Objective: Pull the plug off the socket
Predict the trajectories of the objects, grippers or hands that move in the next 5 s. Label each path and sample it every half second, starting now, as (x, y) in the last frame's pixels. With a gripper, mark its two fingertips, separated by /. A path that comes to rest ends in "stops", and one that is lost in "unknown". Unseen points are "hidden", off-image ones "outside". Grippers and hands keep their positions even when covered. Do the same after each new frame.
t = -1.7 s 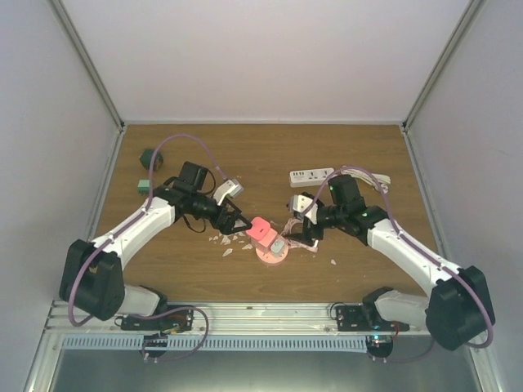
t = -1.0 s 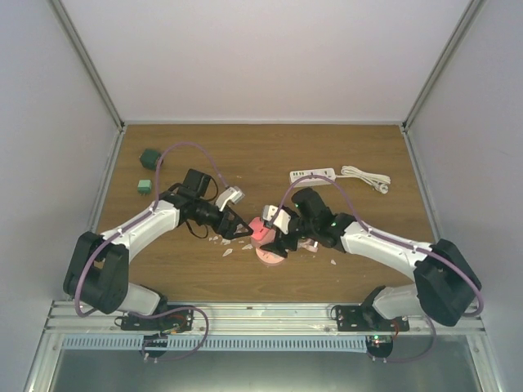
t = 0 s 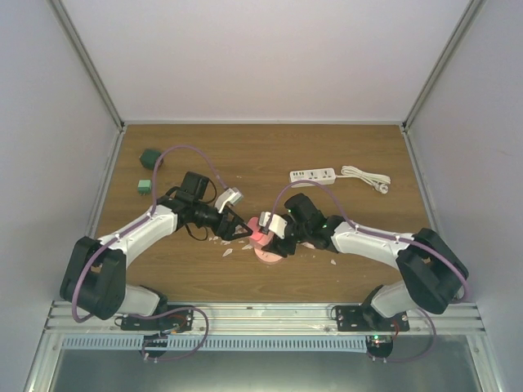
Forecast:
flat pink plug adapter: (256, 229) (254, 230) (254, 230) (256, 227) (257, 223) (256, 221) (255, 221) stops
pink cube socket: (261, 237) (259, 237) (258, 236) (258, 234) (259, 231) (258, 229) stops
round pink socket base: (270, 249) (268, 248) (267, 247) (267, 246) (267, 243) (266, 241) stops
robot's left gripper: (243, 222)/(252, 233) (243, 225)/(251, 230) (247, 223)/(250, 226) (252, 222)/(255, 225) (251, 215)/(257, 220) (249, 217)/(258, 224) (253, 215)/(259, 219) (256, 217)/(260, 219) (254, 217)/(257, 218) (252, 217)/(254, 217) (250, 216)/(253, 216)
robot's right gripper: (263, 248)/(267, 229) (261, 249)/(264, 229) (261, 248)/(264, 228) (261, 245)/(265, 226) (261, 241)/(266, 222) (260, 239)/(266, 220) stops

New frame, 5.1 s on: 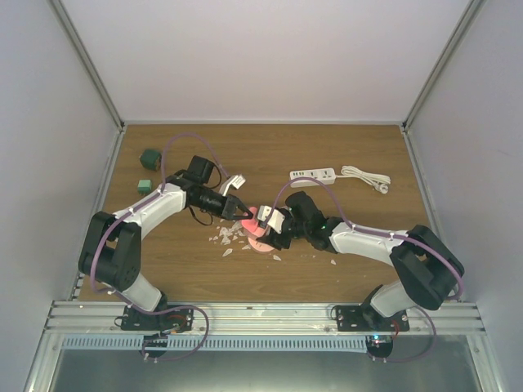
flat pink plug adapter: (252, 219) (251, 219) (247, 216) (244, 213) (228, 200) (226, 201) (227, 208) (229, 212) (231, 217) (231, 220) (215, 207)
robot's left gripper: (250, 216)/(252, 217) (250, 217)/(251, 217) (248, 216)/(249, 216) (242, 211)/(243, 211) (225, 197)/(225, 198) (219, 196)/(219, 201) (223, 203)/(222, 208) (226, 208)/(225, 212) (226, 211)/(224, 216) (228, 216)/(226, 221) (216, 199)/(216, 202)
robot's right gripper: (258, 238)/(263, 219) (258, 239)/(263, 220) (257, 239)/(263, 219) (255, 238)/(262, 210) (253, 209)/(262, 181) (250, 206)/(252, 179) (248, 210)/(246, 184) (241, 217)/(238, 193) (240, 222)/(234, 197) (237, 219)/(230, 192) (247, 206)/(245, 179)

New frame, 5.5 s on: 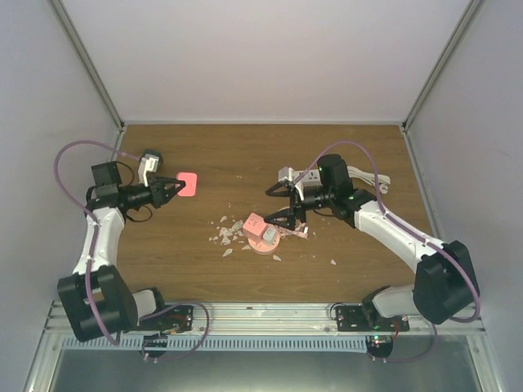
flat pink plug adapter: (186, 184) (171, 180) (169, 179) (169, 182) stops
robot's left gripper: (182, 182)/(184, 183) (167, 179)/(170, 179) (166, 178)/(169, 177) (164, 179)/(170, 178) (158, 177)/(167, 175) (164, 175)/(174, 175) (204, 177)/(214, 188) (241, 200)/(245, 218) (243, 201)/(247, 219) (242, 207)/(246, 225) (257, 216)/(258, 233)
robot's right gripper: (265, 220)/(267, 194) (267, 225)/(269, 199) (267, 225)/(269, 199) (267, 226)/(269, 199) (267, 226)/(269, 199) (268, 226)/(270, 198) (276, 229)/(280, 199) (280, 241)/(286, 216) (271, 250)/(275, 228) (269, 245)/(274, 228) (267, 241)/(270, 228)

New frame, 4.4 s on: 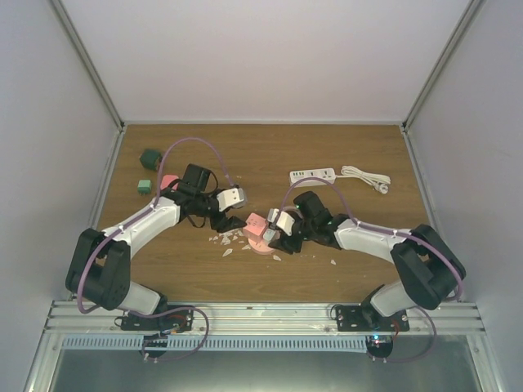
pink cube socket: (255, 227) (255, 226) (255, 226) (256, 226) (257, 226) (258, 226) (259, 225) (260, 225) (258, 227) (253, 232) (248, 236)
robot's left gripper: (242, 207)/(246, 225) (256, 215)/(257, 232) (260, 218)/(260, 229) (262, 221)/(262, 231) (265, 223)/(265, 232) (268, 223)/(268, 232) (270, 223)/(270, 232) (271, 222)/(271, 231) (272, 223)/(272, 231) (265, 219)/(264, 237) (245, 210)/(243, 240)
robot's right gripper: (270, 246)/(274, 229) (267, 241)/(270, 227) (267, 240)/(270, 228) (269, 241)/(272, 229) (270, 241)/(274, 229) (271, 237)/(275, 226) (271, 237)/(275, 226) (271, 235)/(275, 225) (274, 236)/(278, 226) (273, 236)/(276, 225) (265, 248)/(264, 235)

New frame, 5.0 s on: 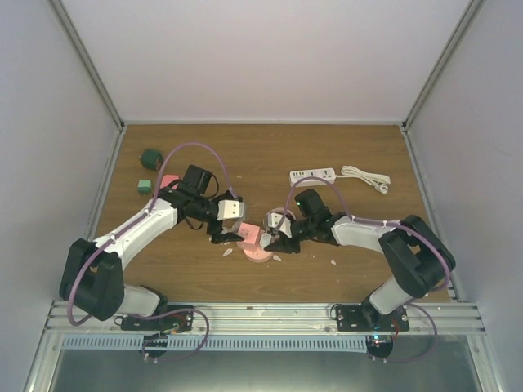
white charger plug with cable: (266, 240) (264, 240) (263, 241) (264, 241) (267, 243) (267, 240) (269, 234) (273, 215) (275, 197) (274, 187) (273, 184)
robot's left gripper: (245, 209)/(243, 240) (251, 220)/(248, 249) (255, 230)/(252, 248) (256, 231)/(253, 250) (258, 233)/(255, 251) (259, 233)/(256, 251) (258, 232)/(256, 250) (262, 210)/(262, 236) (259, 185)/(267, 209) (262, 177)/(271, 195) (271, 180)/(278, 193)
robot's right gripper: (265, 248)/(265, 235) (263, 249)/(262, 236) (263, 249)/(261, 236) (262, 249)/(262, 237) (266, 251)/(265, 238) (266, 250)/(266, 238) (265, 243)/(265, 230) (270, 223)/(271, 211) (272, 199)/(276, 191) (273, 186)/(277, 181) (273, 185)/(276, 181)

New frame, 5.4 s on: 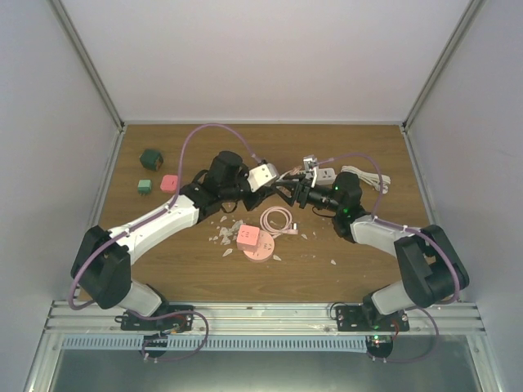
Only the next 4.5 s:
white charger plug with cable: (272, 183) (246, 172) (219, 170) (193, 164) (184, 167) stops
robot's left gripper: (271, 182)/(275, 190) (245, 175)/(250, 181) (215, 175)/(220, 179) (192, 168)/(198, 170) (180, 168)/(189, 171) (171, 162)/(185, 166) (177, 157)/(195, 172) (226, 194)/(229, 223) (250, 217)/(245, 247) (252, 229)/(248, 253)
robot's right gripper: (271, 186)/(278, 180) (270, 198)/(280, 184) (273, 206)/(281, 182) (273, 210)/(281, 184) (273, 211)/(281, 185) (273, 211)/(281, 186) (273, 214)/(280, 189) (276, 221)/(282, 192) (280, 230)/(283, 204) (277, 234)/(278, 224)

